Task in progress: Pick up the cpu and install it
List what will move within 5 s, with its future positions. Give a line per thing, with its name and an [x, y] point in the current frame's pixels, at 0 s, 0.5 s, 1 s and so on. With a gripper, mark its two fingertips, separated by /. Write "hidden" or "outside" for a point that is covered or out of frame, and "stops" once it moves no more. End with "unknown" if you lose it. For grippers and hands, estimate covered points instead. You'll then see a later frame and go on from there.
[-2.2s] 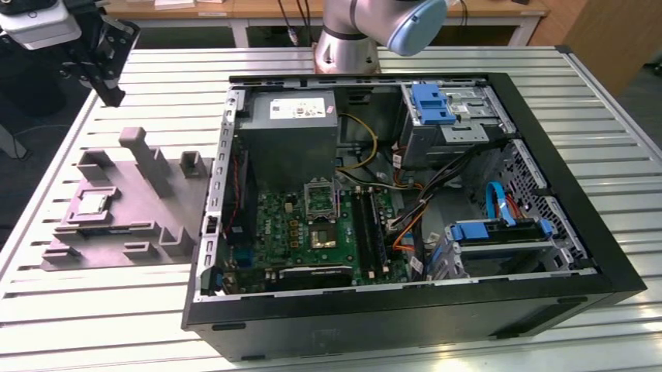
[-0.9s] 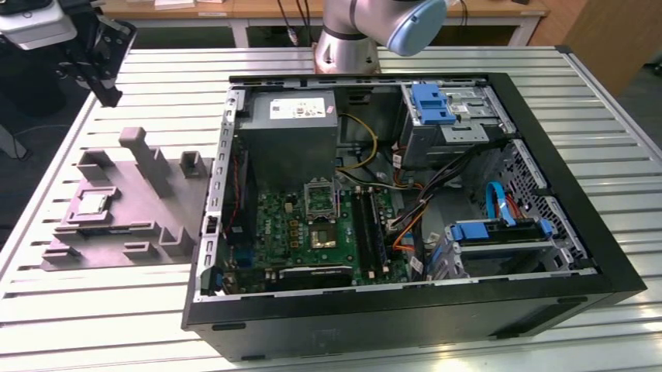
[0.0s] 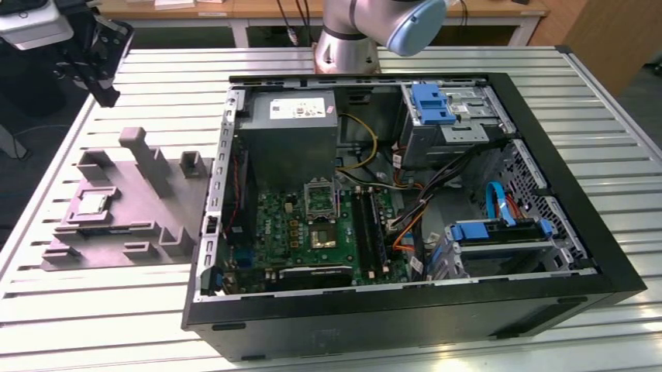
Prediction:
gripper: [112, 107]/[112, 107] [111, 107]/[110, 107] [109, 107]/[109, 107] [108, 107]/[107, 107] [106, 107]/[106, 107] [104, 107]/[104, 107] [103, 108]/[102, 108] [101, 108]/[101, 108] stops

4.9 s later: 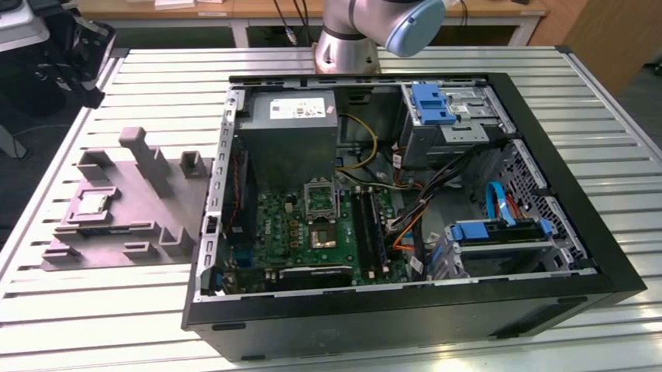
gripper: [97, 108]/[96, 108] [96, 108]/[96, 108] [96, 108]/[96, 108] [95, 109]/[95, 109] [94, 109]/[94, 109] [94, 109]/[93, 109] [91, 109]/[90, 109] [87, 109]/[86, 109] [81, 109]/[81, 109] [76, 109]/[76, 109] [71, 110]/[70, 110]

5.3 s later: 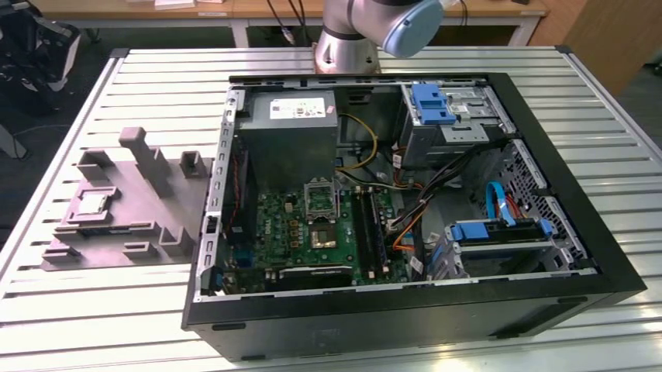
gripper: [66, 110]/[66, 110] [59, 110]/[58, 110] [53, 110]/[53, 110] [48, 111]/[48, 111] [42, 111]/[41, 111] [34, 112]/[34, 112] [26, 112]/[26, 112] [18, 113]/[17, 113] [10, 113]/[10, 113] stops

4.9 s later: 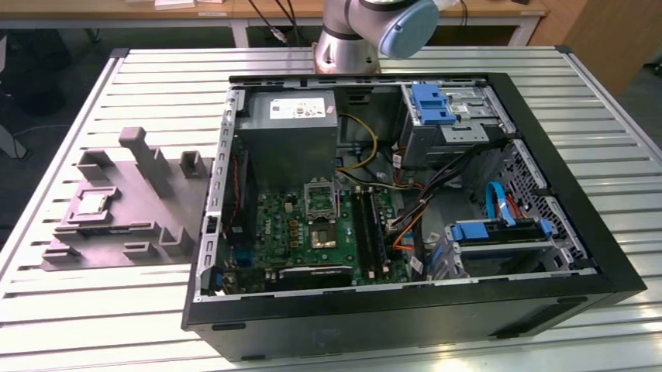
gripper: [5, 113]/[5, 113] [5, 113]/[5, 113] [5, 113]/[4, 113] [13, 113]/outside [20, 112]/outside [24, 111]/outside [24, 111]/outside [26, 113]/outside [30, 115]/outside [32, 117]/outside [33, 121]/outside

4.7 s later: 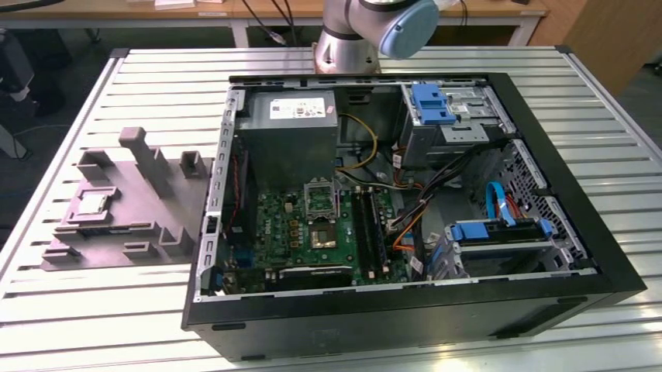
gripper: [32, 119]/outside [34, 121]/outside [34, 122]/outside [35, 122]/outside [37, 124]/outside [38, 126]/outside [39, 128]/outside stops

